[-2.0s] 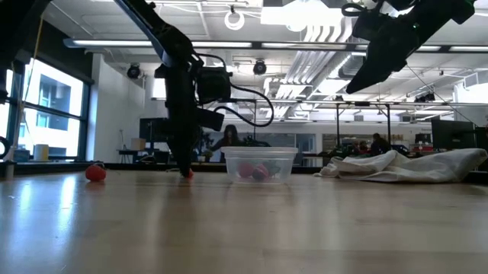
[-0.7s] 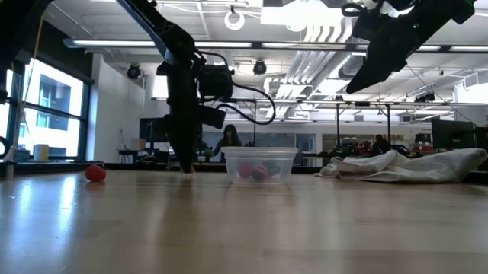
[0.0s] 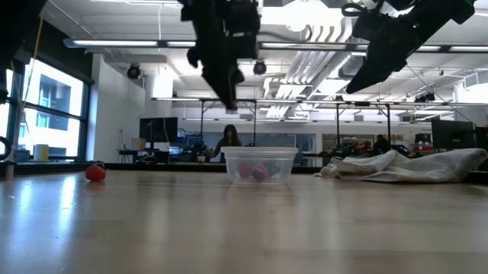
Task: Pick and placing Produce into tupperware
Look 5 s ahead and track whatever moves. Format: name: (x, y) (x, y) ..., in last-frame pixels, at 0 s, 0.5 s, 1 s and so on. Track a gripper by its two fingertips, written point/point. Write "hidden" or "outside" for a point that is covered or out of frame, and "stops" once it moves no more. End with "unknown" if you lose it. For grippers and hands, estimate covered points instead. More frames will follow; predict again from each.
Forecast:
small red strawberry: (233, 105) (259, 92) (258, 125) (253, 149) (249, 163) (245, 168) (244, 170) stops
robot's left gripper: (234, 109)/(230, 108) (261, 96)/(256, 94) (261, 128)/(257, 129) (257, 154)/(253, 155) (253, 168)/(247, 169) (253, 168)/(247, 170) (254, 168)/(245, 170) (255, 149)/(247, 150) (241, 93)/(236, 91) (215, 67)/(210, 65) (146, 111)/(142, 111)

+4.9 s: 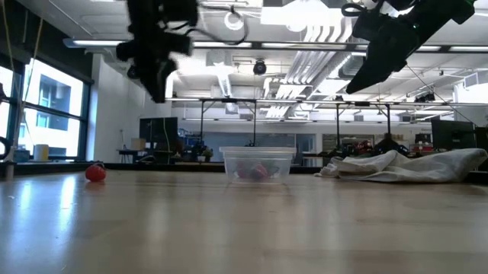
robot's left gripper: (163, 103)/(158, 103) (109, 141)/(108, 140) (100, 150)/(98, 150) (101, 160)/(97, 159) (98, 160)/(95, 160) (106, 160)/(102, 160) (102, 166)/(98, 166) (106, 167)/(103, 168) stops

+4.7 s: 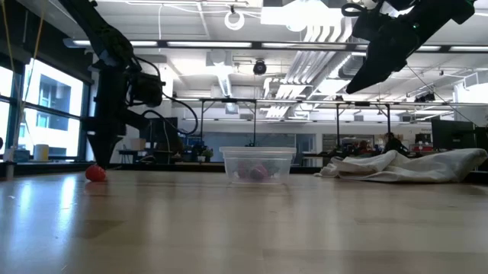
dark berry: (99, 167) (99, 167) (99, 167) (99, 167) (99, 167) (105, 164) (137, 147) (169, 130) (213, 84) (245, 85) (255, 132)
robot's left gripper: (105, 167)/(102, 169) (95, 166)/(96, 168) (98, 167)/(99, 169) (96, 173)/(97, 175) (98, 173)/(98, 175) (99, 173)/(98, 174) (104, 174)/(104, 175) (145, 159)/(145, 157) (219, 88)/(216, 86) (250, 81)/(246, 80) (259, 145)/(256, 145)

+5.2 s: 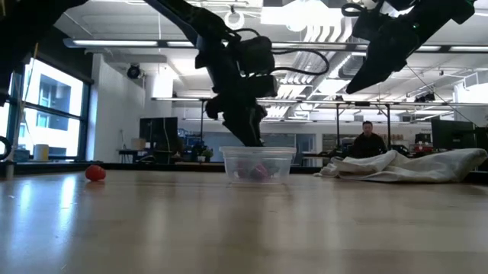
dark berry: (258, 147) (255, 161) (255, 164) (254, 166) (254, 168) stops
robot's left gripper: (261, 151)/(257, 151) (265, 161)/(261, 162) (271, 155)/(267, 156) (264, 170)/(261, 172) (265, 170)/(260, 172) (264, 156)/(260, 156) (231, 118)/(226, 115) (193, 100)/(186, 96) (121, 89)/(116, 86) (106, 116)/(100, 111) (107, 135)/(101, 132)

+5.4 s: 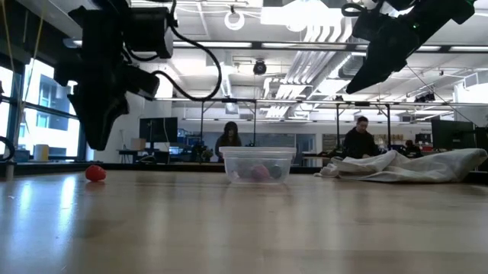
plump red strawberry: (95, 173) (95, 173) (95, 173) (95, 173) (96, 173) (96, 173) (102, 170) (118, 162) (204, 83) (243, 4) (250, 76)
robot's left gripper: (101, 150)/(96, 149) (103, 156)/(102, 156) (97, 158)/(98, 158) (99, 158)/(101, 158) (86, 174)/(87, 175) (94, 180)/(95, 180) (96, 180)/(97, 181) (116, 171)/(115, 171) (203, 93)/(202, 90) (247, 13)/(245, 10) (259, 106)/(256, 105)

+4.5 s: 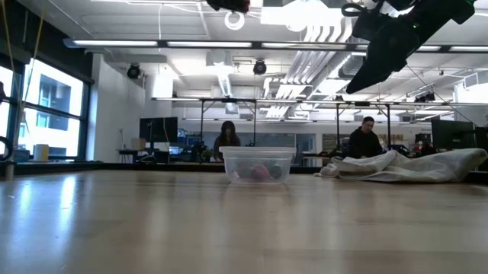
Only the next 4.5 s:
plump red strawberry: (243, 4) (250, 76) (257, 149) (253, 155) (250, 161) (247, 165) (247, 166) (247, 166) stops
robot's left gripper: (247, 13)/(245, 10) (259, 106)/(256, 105) (264, 154)/(260, 155) (272, 162)/(268, 163) (266, 163)/(262, 164) (263, 164)/(259, 165) (266, 163)/(262, 165) (266, 163)/(260, 165) (263, 140)/(256, 139) (236, 97)/(230, 93)

